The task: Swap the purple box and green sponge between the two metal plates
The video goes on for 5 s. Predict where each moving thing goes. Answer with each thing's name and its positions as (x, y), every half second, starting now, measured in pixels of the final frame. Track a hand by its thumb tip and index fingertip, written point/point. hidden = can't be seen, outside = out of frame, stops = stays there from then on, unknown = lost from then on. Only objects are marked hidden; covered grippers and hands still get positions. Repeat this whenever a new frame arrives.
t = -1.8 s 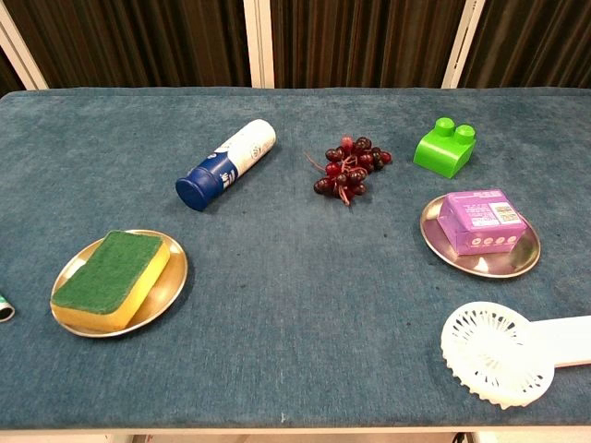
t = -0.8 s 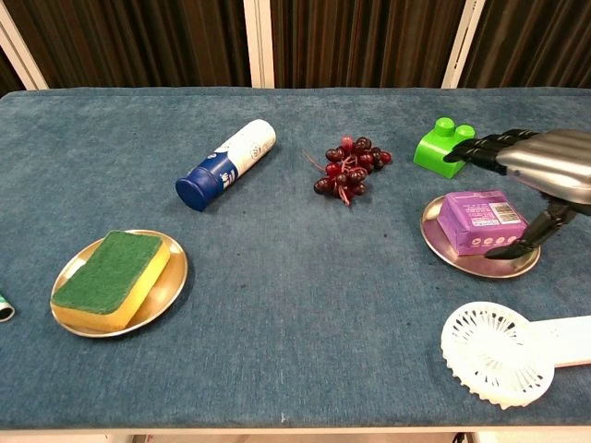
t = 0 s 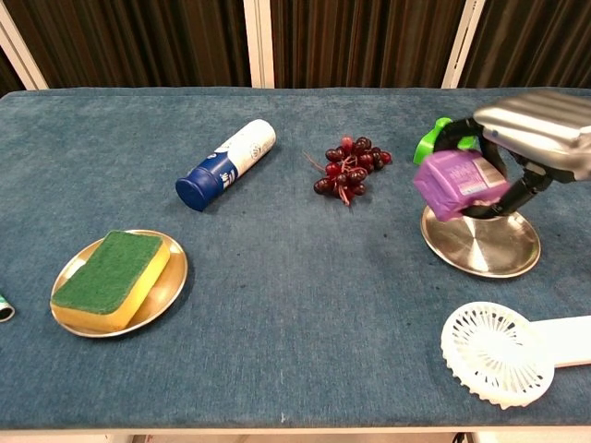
purple box: (461, 185) (319, 208) (309, 220) (303, 228) stops
green and yellow sponge: (111, 281) (111, 281) (111, 281) (111, 281) (111, 281) (113, 281) (107, 287) (175, 257) (343, 301) (368, 321) (347, 332)
left robot hand: outside outside outside outside (44, 333)/(112, 195) (106, 330)/(167, 222) (116, 322)/(153, 251) (183, 293)/(219, 216) (359, 341)/(385, 258) (372, 367)/(423, 228) (343, 323)/(382, 190)
right robot hand: (463, 212)/(438, 155) (328, 236)/(297, 179) (339, 257)/(303, 166) (345, 269)/(306, 158) outside outside outside outside outside outside outside

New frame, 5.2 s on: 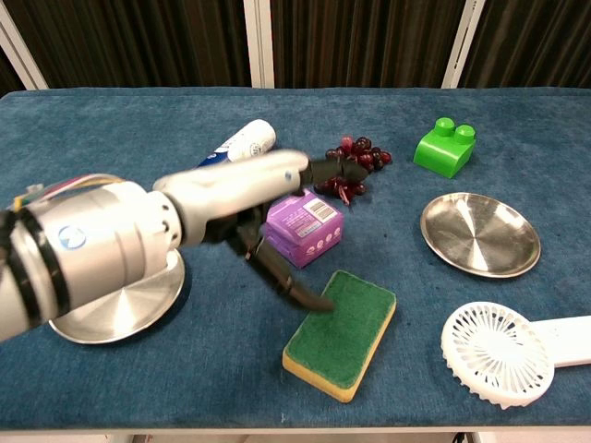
purple box: (303, 228) (303, 228) (302, 230) (186, 209) (106, 268) (113, 275) stops
green and yellow sponge: (339, 336) (339, 336) (339, 336) (339, 336) (339, 336) (339, 336) (339, 336) (338, 336) (352, 335) (402, 235) (484, 215)
left robot hand: (331, 305)/(366, 175) (330, 250)/(330, 151) (317, 249)/(314, 196) (203, 235)/(206, 172) (116, 293)/(136, 221) (111, 296)/(151, 174) outside outside outside outside outside
right robot hand: outside outside outside outside outside outside (414, 361)/(313, 233) (366, 371)/(283, 266) (392, 339)/(338, 290) (441, 242)/(397, 191) (515, 226)/(481, 179)

